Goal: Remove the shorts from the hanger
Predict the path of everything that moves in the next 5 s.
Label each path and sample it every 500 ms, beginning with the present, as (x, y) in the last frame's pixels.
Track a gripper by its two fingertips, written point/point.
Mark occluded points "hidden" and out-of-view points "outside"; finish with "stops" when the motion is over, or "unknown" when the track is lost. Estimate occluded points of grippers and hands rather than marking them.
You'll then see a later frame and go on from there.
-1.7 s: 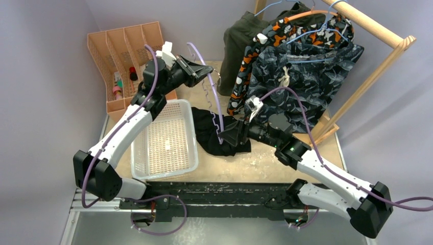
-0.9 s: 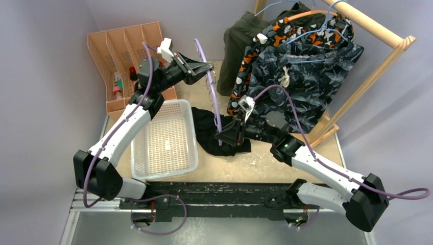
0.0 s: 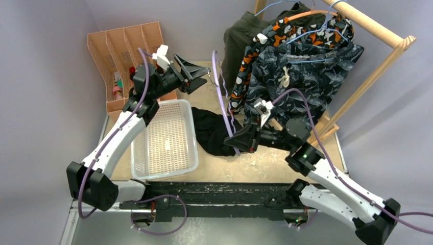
purple plastic hanger: (225, 102) (250, 117) (259, 127) (274, 123) (309, 115) (322, 103) (319, 91) (320, 80) (330, 67) (331, 61) (337, 59)
robot's left gripper: (206, 79)/(209, 70) (194, 92)/(201, 83) (191, 96)/(198, 87) (191, 96)/(198, 87) (192, 96)/(198, 86) (193, 95)/(199, 85) (195, 97)/(201, 88) (196, 98)/(202, 89) (196, 105)/(205, 97) (198, 105)/(209, 99) (198, 104)/(209, 99)
robot's right gripper: (224, 141)/(224, 141) (244, 149)/(244, 149) (248, 165)/(248, 164) (266, 168)/(266, 167) (293, 155)/(293, 154) (297, 128)/(297, 128) (282, 106)/(282, 106) (283, 88)/(284, 88) (290, 70)/(291, 71) (290, 62)/(290, 62) (299, 54)/(299, 55)

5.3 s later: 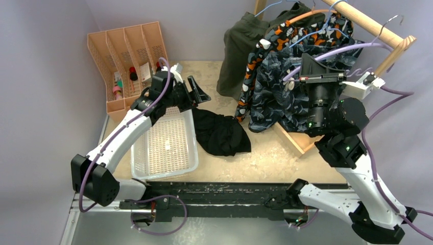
purple plastic hanger: (344, 60) (340, 60) (334, 61) (334, 64) (335, 69) (336, 76) (341, 73) (333, 76) (328, 80) stops
dark grey patterned shorts: (302, 85) (302, 85) (302, 85) (302, 85) (296, 88) (288, 93) stops
blue wire hanger: (319, 44) (319, 44) (319, 44) (319, 44) (314, 48) (306, 53) stops
wooden clothes rack: (335, 71) (335, 71) (335, 71) (335, 71) (328, 75) (318, 80) stops
robot's left gripper: (198, 104)/(209, 99) (198, 104)/(209, 99) (199, 106)/(210, 100) (201, 115)/(216, 113) (201, 120)/(218, 119) (209, 126)/(225, 127) stops
robot's right gripper: (302, 54)/(302, 55) (298, 54)/(298, 55) (292, 60)/(293, 62) (286, 65)/(291, 77) (275, 98)/(285, 103) (272, 110)/(283, 114) (269, 100)/(283, 107) (269, 97)/(280, 106) (282, 97)/(291, 107) (289, 109)/(302, 118) (291, 112)/(308, 121)

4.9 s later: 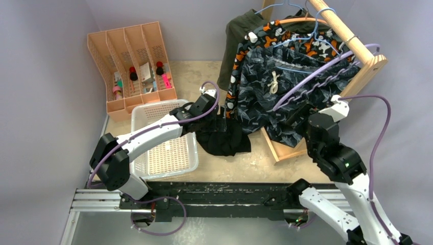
purple plastic hanger: (326, 76) (328, 79) (330, 76) (336, 73) (335, 72) (335, 73) (335, 78) (334, 77) (335, 76) stops
black shorts: (220, 133) (220, 133) (220, 133) (220, 133) (220, 132) (219, 131) (219, 129) (212, 119) (187, 99) (160, 98) (156, 124)
dark grey patterned shorts: (288, 93) (290, 92) (291, 91) (297, 90) stops
wooden clothes rack: (321, 79) (322, 79) (324, 78) (329, 76) stops
robot's left gripper: (209, 127)/(225, 128) (210, 129)/(226, 130) (212, 127)/(228, 129) (213, 129)/(229, 132) (214, 134)/(229, 138) (221, 135)/(222, 135) (216, 113)/(218, 113) (206, 96)/(209, 97) (176, 60)/(179, 60) (139, 58)/(142, 58) (157, 91)/(160, 92)
robot's right gripper: (290, 111)/(306, 120) (295, 115)/(312, 124) (298, 116)/(315, 126) (306, 111)/(323, 122) (288, 115)/(306, 125) (283, 119)/(300, 128) (269, 131)/(283, 134) (264, 137)/(278, 134) (260, 139)/(272, 133) (259, 134)/(270, 128) (257, 133)/(267, 126)

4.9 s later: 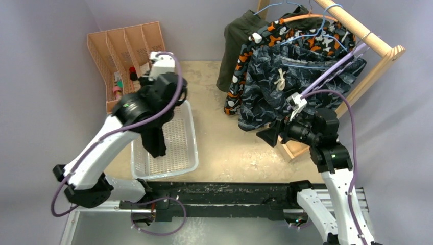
black shorts: (155, 123) (163, 126) (164, 130) stops
robot's left gripper: (153, 88)/(156, 88) (155, 89)/(157, 89) (153, 112)/(168, 111) (157, 99)/(166, 97) (167, 124)/(168, 124) (166, 115)/(168, 115) (166, 111)/(171, 110) (167, 110)/(172, 108) (166, 109)/(171, 107) (166, 109)/(172, 107) (162, 109)/(176, 106)
robot's right gripper: (257, 133)/(267, 125) (256, 134)/(266, 127) (255, 135)/(265, 128) (256, 134)/(267, 128) (257, 134)/(267, 127) (264, 129)/(278, 124) (257, 142)/(265, 136) (242, 138)/(250, 131) (225, 107)/(240, 105) (223, 67)/(244, 70) (262, 43)/(282, 52)

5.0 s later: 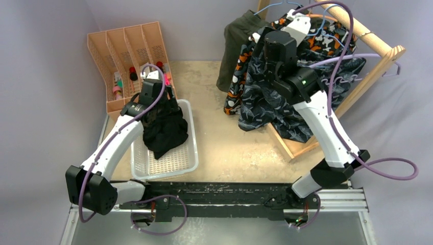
purple plastic hanger: (342, 70) (340, 71) (335, 73) (333, 76) (332, 76) (333, 78) (334, 79) (335, 80) (336, 81) (338, 81) (339, 81)
dark grey patterned shorts: (296, 90) (295, 90) (295, 90) (295, 90) (294, 89) (292, 91) (289, 93) (283, 95) (275, 99) (259, 110) (254, 112)
blue wire hanger: (315, 48) (315, 48) (315, 48) (315, 48) (315, 46) (310, 46) (301, 47) (286, 55) (272, 69) (251, 82) (244, 81)
robot's right gripper: (263, 43)/(284, 51) (280, 37)/(296, 46) (287, 35)/(298, 43) (296, 33)/(299, 36) (302, 37)/(302, 37) (300, 33)/(300, 33) (291, 47)/(291, 47) (271, 62)/(271, 62) (262, 82)/(262, 82) (256, 102)/(256, 102) (249, 97)/(249, 97)

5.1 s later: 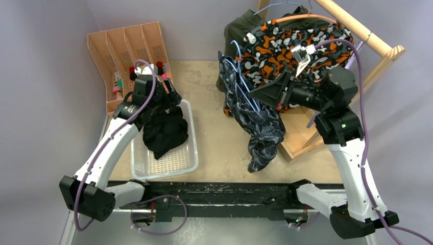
dark grey patterned shorts: (252, 113) (247, 119) (245, 122) (243, 122) (241, 121) (238, 122) (236, 122) (225, 118) (210, 114) (213, 123) (221, 131)
blue wire hanger: (242, 81) (224, 91) (216, 94) (213, 95) (212, 98) (211, 100) (210, 102) (210, 97) (208, 92) (216, 100) (226, 108)
robot's left gripper: (168, 103)/(180, 98) (191, 76)/(196, 70) (196, 86)/(197, 74) (206, 88)/(204, 76) (212, 83)/(212, 83) (210, 89)/(210, 89) (209, 89)/(209, 89) (198, 96)/(201, 84) (156, 88)/(166, 75) (167, 92)/(179, 84) (191, 99)/(204, 96)
robot's right gripper: (249, 93)/(249, 93) (232, 100)/(232, 100) (224, 102)/(224, 102) (220, 103)/(220, 103) (219, 111)/(219, 110) (207, 111)/(212, 107) (204, 113)/(205, 113) (207, 107)/(207, 107) (205, 102)/(205, 102) (219, 108)/(219, 108) (223, 118)/(223, 118)

